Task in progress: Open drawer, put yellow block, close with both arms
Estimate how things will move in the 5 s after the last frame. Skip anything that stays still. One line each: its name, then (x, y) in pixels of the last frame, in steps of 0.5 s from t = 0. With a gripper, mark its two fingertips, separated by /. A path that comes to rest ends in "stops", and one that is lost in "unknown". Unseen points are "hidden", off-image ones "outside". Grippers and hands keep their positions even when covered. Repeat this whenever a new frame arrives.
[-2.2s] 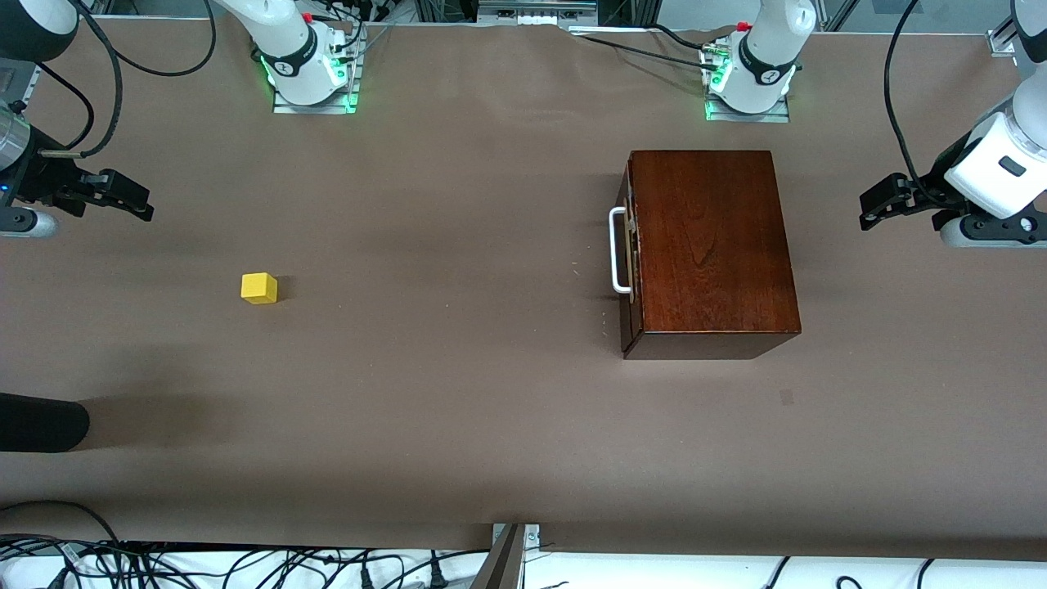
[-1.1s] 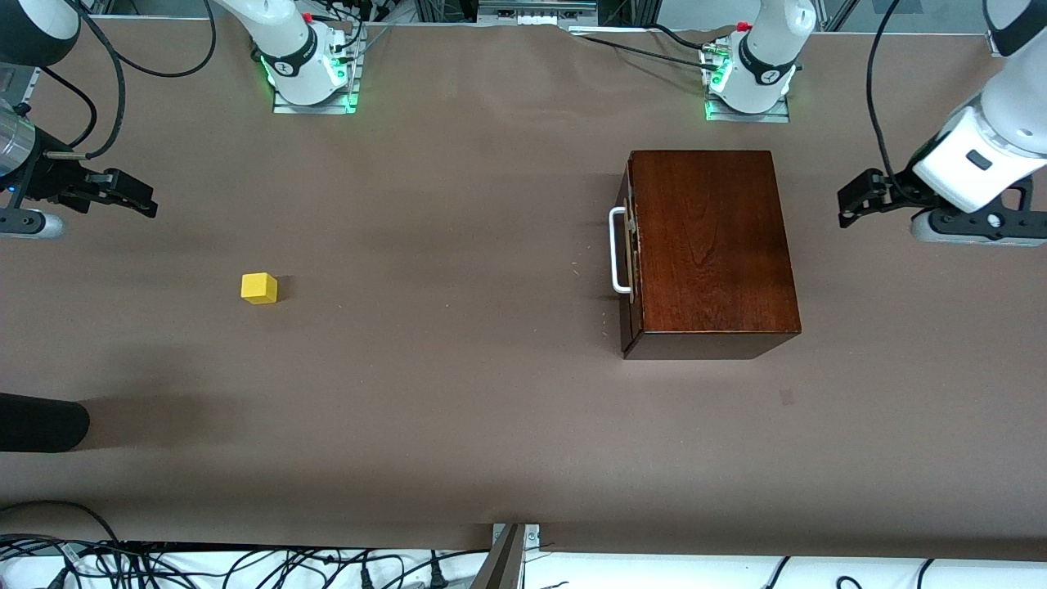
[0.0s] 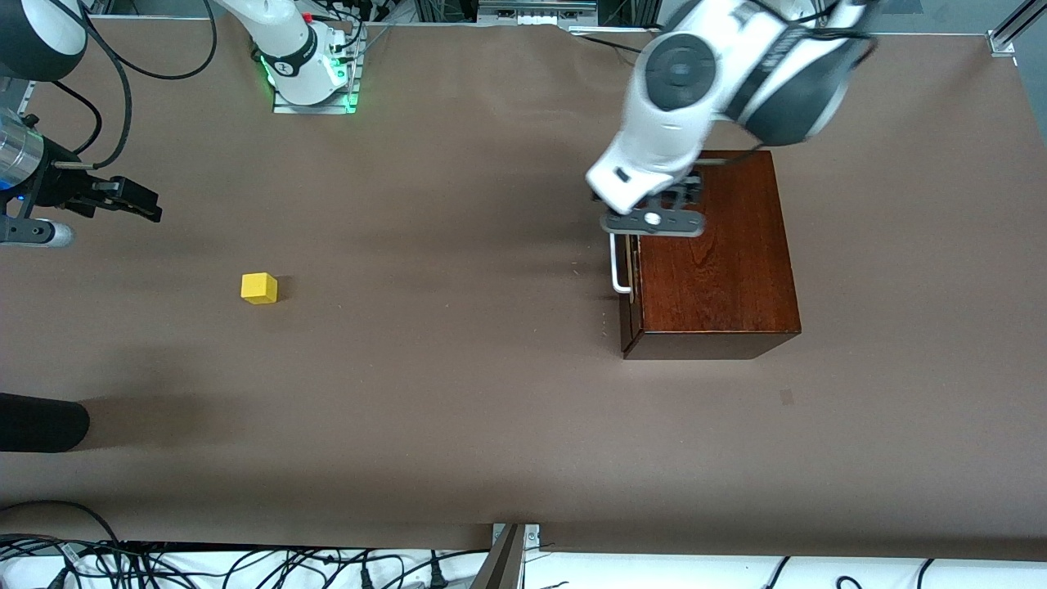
wooden drawer with white handle: (699, 252) (699, 252) (699, 252) (699, 252) (699, 252) (699, 252) (698, 252) (694, 252) (680, 252) (665, 252) (646, 252)
robot's left gripper: (613, 204)/(669, 206) (578, 205)/(629, 207) (562, 221)/(609, 222) (568, 243)/(614, 244) (571, 259)/(617, 260) (572, 261)/(617, 261) (571, 248)/(616, 247) (565, 242)/(610, 240) (549, 235)/(594, 232) (533, 234)/(578, 230) (517, 232)/(561, 228)
robot's right gripper: (96, 211)/(156, 216) (96, 211)/(156, 216) (98, 213)/(158, 217) (99, 213)/(159, 218) (100, 214)/(160, 218) (107, 220)/(167, 224) (144, 240)/(198, 244) (172, 253)/(222, 256) (193, 261)/(239, 263) (209, 277)/(253, 278) (221, 285)/(263, 284)

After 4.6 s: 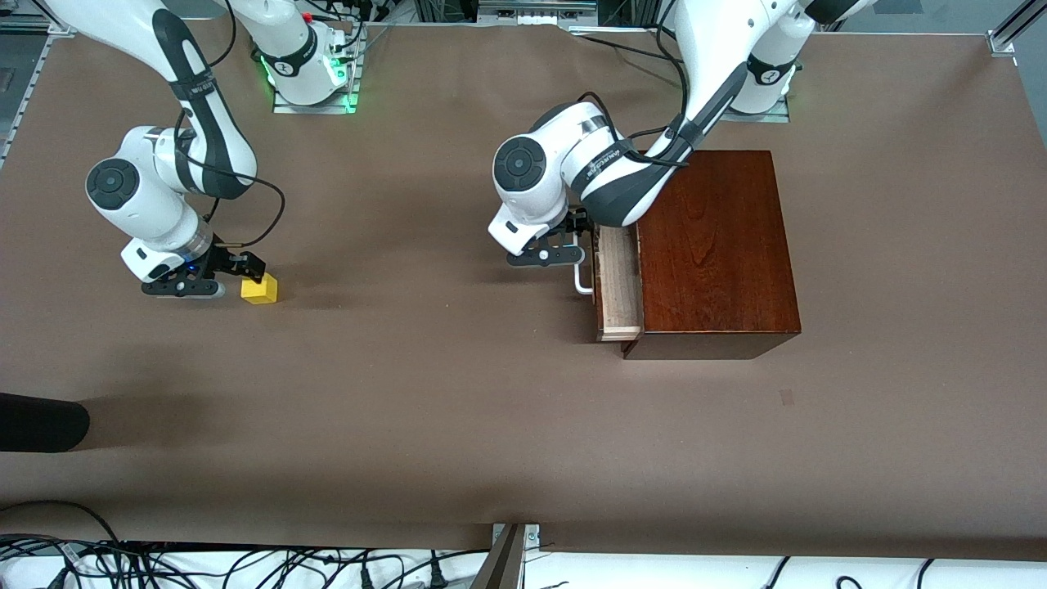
yellow block: (259, 288) (259, 288) (259, 288) (259, 288) (251, 296) (261, 300) (310, 288) (360, 277) (424, 262) (502, 245) (559, 233)
wooden drawer with white handle: (663, 252) (641, 252) (633, 252) (626, 252) stops
robot's left gripper: (531, 234)/(576, 231) (511, 232)/(555, 227) (494, 231)/(539, 226) (494, 239)/(540, 232) (520, 235)/(572, 224) (586, 240)/(644, 229) (711, 229)/(775, 219) (821, 200)/(887, 189) (873, 203)/(936, 188) (903, 206)/(964, 188) (902, 207)/(963, 188)
robot's right gripper: (213, 279)/(256, 279) (223, 286)/(264, 284) (232, 295)/(273, 293) (246, 299)/(270, 297) (243, 305)/(268, 303) (230, 323)/(257, 317) (256, 325)/(285, 314) (327, 298)/(357, 285) (427, 265)/(456, 249) (503, 253)/(527, 233) (558, 241)/(576, 218)

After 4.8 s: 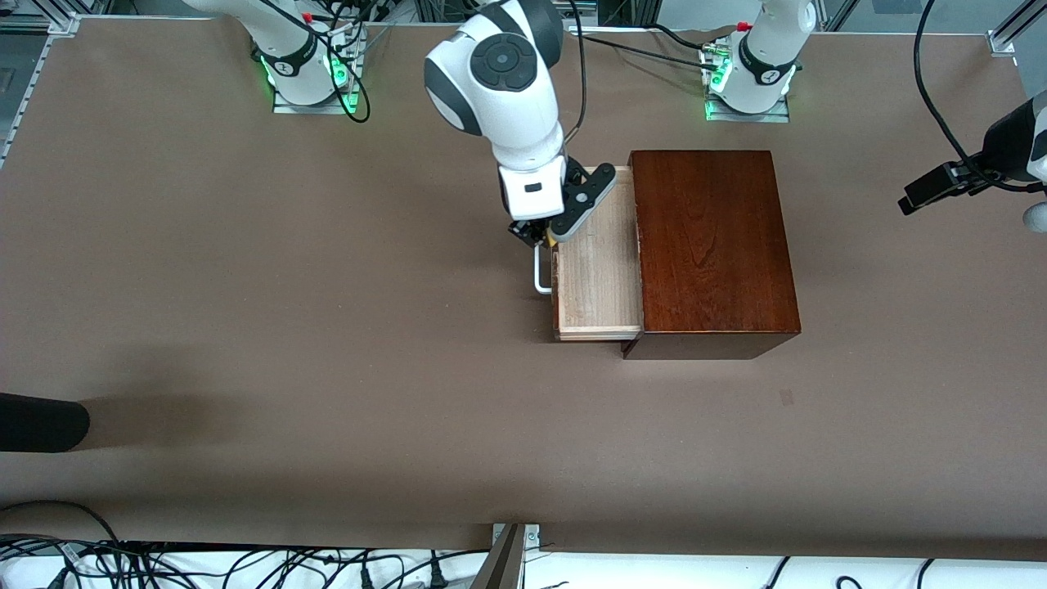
yellow block: (556, 232) (564, 235) (572, 238) (580, 241) stops
robot's left gripper: (903, 207)/(964, 188) (904, 210)/(962, 192) (897, 220)/(955, 203) (894, 224)/(953, 207) (894, 224)/(953, 207) (894, 224)/(952, 207) (894, 225)/(953, 208) (891, 227)/(949, 210) (873, 233)/(932, 218) (829, 227)/(889, 218) (722, 199)/(781, 187)
robot's right gripper: (545, 244)/(564, 222) (579, 244)/(592, 219) (585, 254)/(591, 229) (589, 256)/(591, 232) (593, 259)/(594, 235) (590, 266)/(593, 231) (586, 255)/(591, 213) (554, 256)/(568, 210) (439, 303)/(470, 255) (333, 314)/(377, 270) (229, 310)/(284, 271)

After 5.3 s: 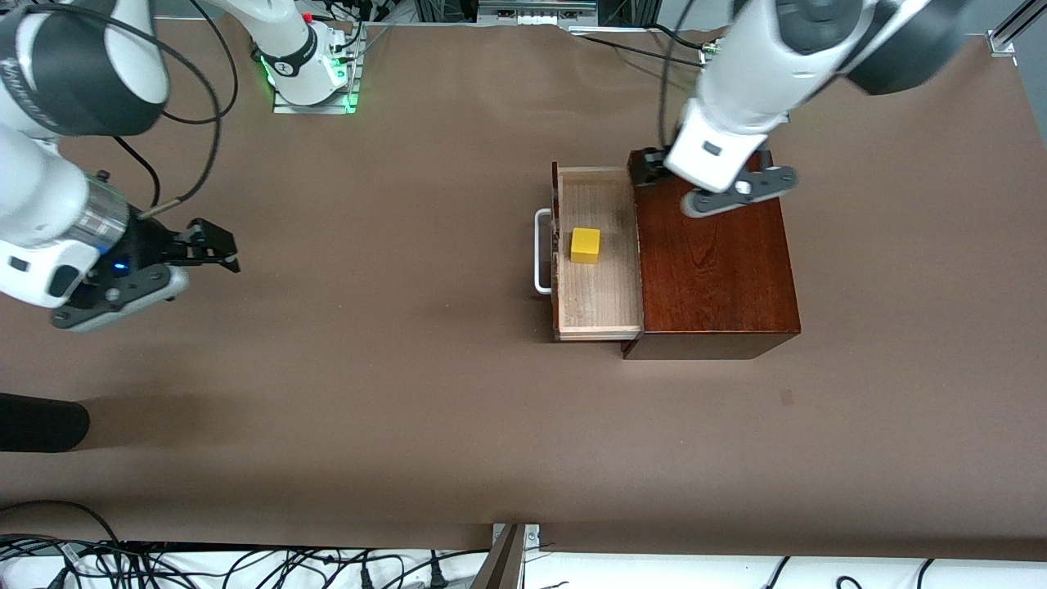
wooden drawer with white handle: (623, 252) (623, 252) (623, 252) (623, 252) (623, 252) (623, 252) (623, 252) (625, 252) (630, 253) (641, 253) (663, 253)
robot's left gripper: (646, 185)/(704, 169) (608, 183)/(664, 164) (517, 197)/(563, 170) (472, 229)/(507, 196) (484, 243)/(502, 224) (509, 241)/(509, 240) (515, 247)/(515, 246) (527, 260)/(527, 259) (529, 261)/(529, 261) (546, 258)/(547, 258) (591, 267)/(591, 266)
robot's right gripper: (176, 294)/(236, 267) (120, 248)/(182, 246) (73, 207)/(138, 211) (84, 209)/(148, 213) stops

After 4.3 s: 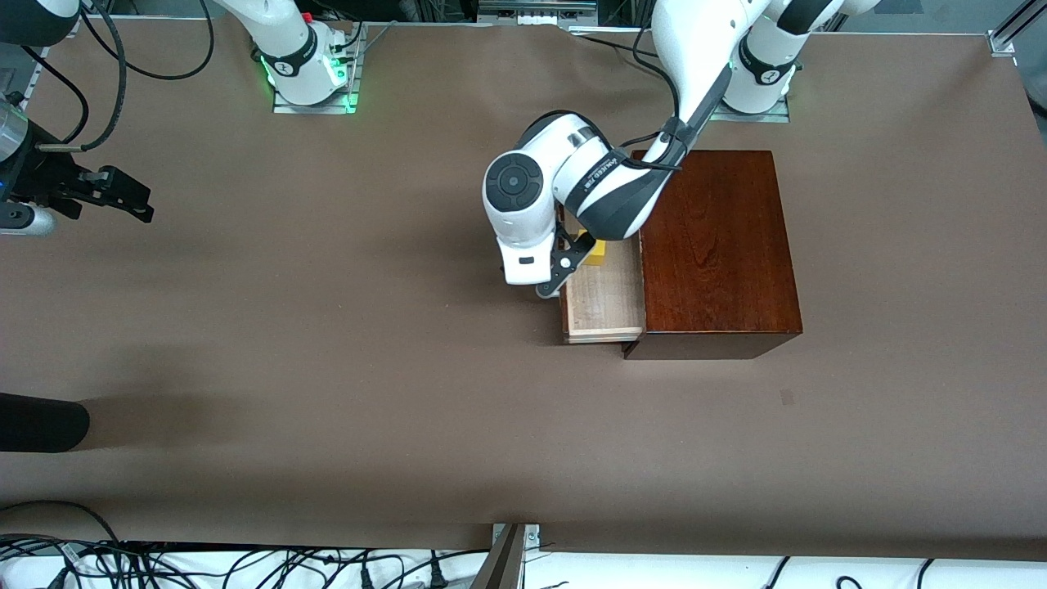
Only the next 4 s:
wooden drawer with white handle: (633, 254) (655, 253) (677, 253) (699, 252) stops
robot's left gripper: (535, 260)/(535, 259) (585, 267)/(585, 267) (602, 267)/(603, 267) (627, 276)/(627, 275) (601, 264)/(612, 254) (605, 250)/(648, 220) (698, 238)/(755, 214) (799, 220)/(861, 209) (872, 211)/(939, 212)

